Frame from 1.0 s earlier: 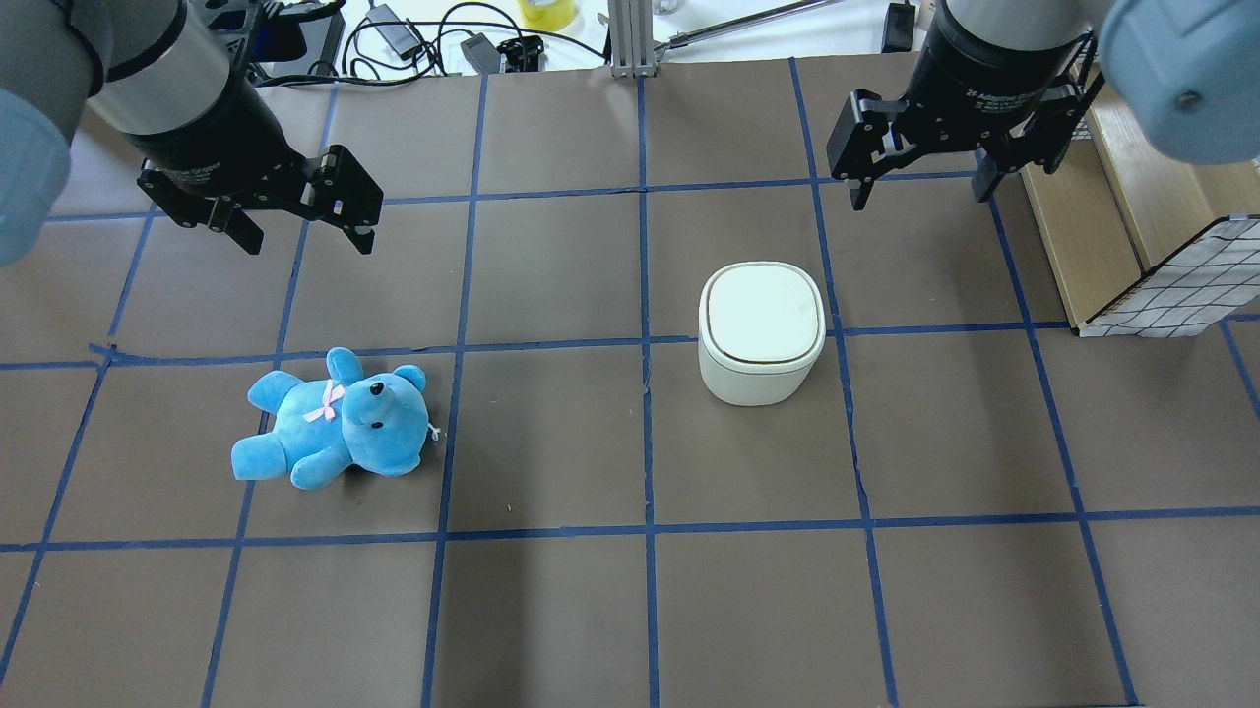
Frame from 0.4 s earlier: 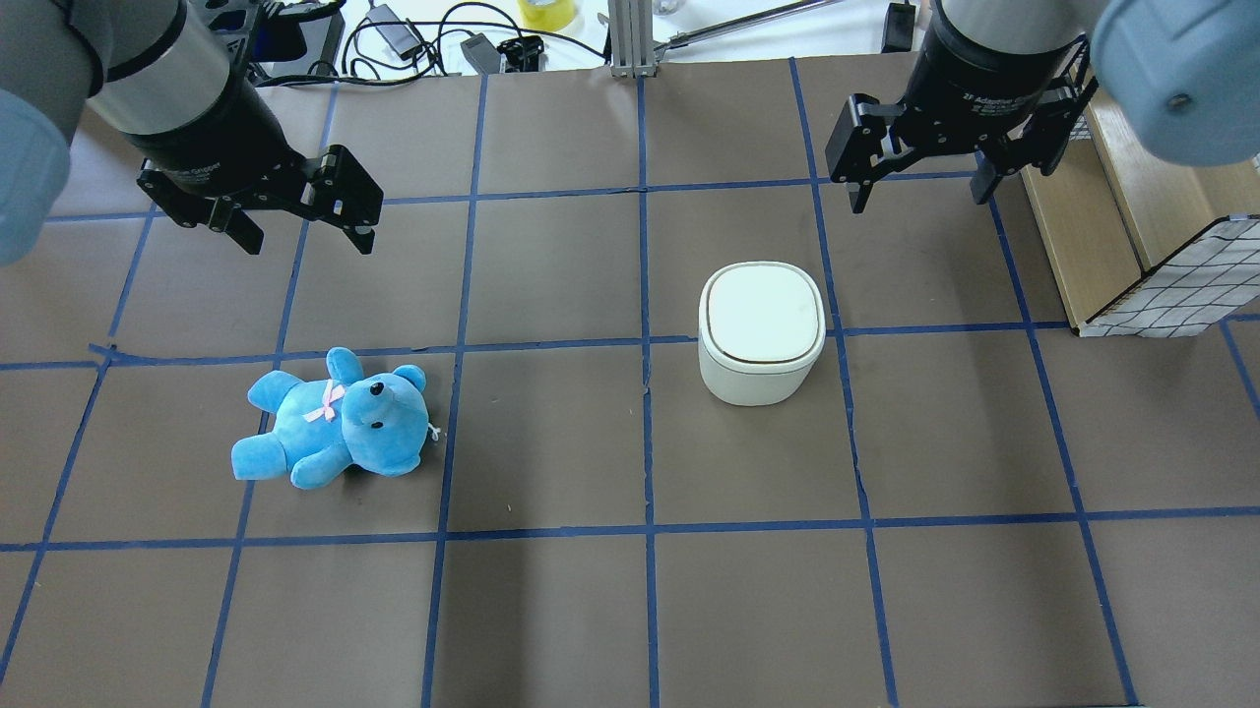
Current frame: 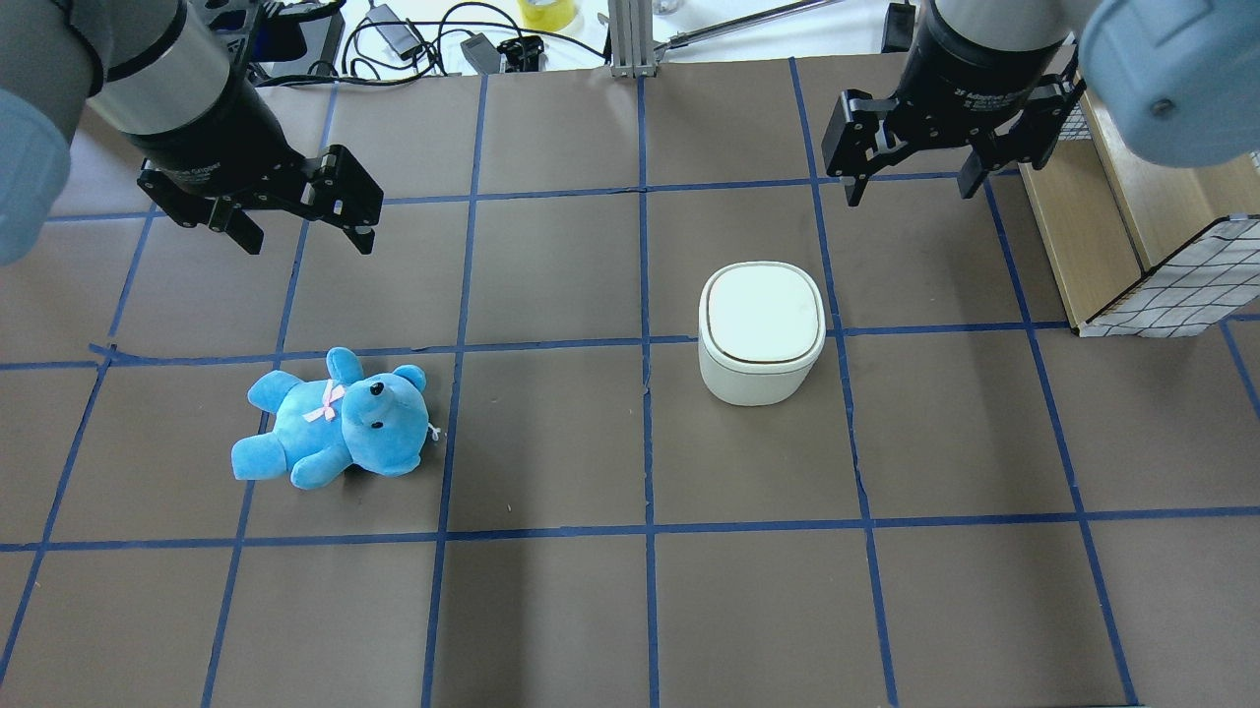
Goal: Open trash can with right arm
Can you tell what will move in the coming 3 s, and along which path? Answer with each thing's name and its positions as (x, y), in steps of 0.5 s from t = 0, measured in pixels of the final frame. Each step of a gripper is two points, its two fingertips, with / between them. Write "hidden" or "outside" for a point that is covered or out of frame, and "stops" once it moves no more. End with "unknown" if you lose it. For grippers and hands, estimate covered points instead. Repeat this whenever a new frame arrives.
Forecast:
robot's right gripper: (855, 190)/(949, 185) (818, 223)/(830, 223) (780, 274)/(780, 274) (775, 312)/(775, 312) (772, 281)/(787, 281) (782, 174)/(878, 172) (864, 130)/(977, 126)

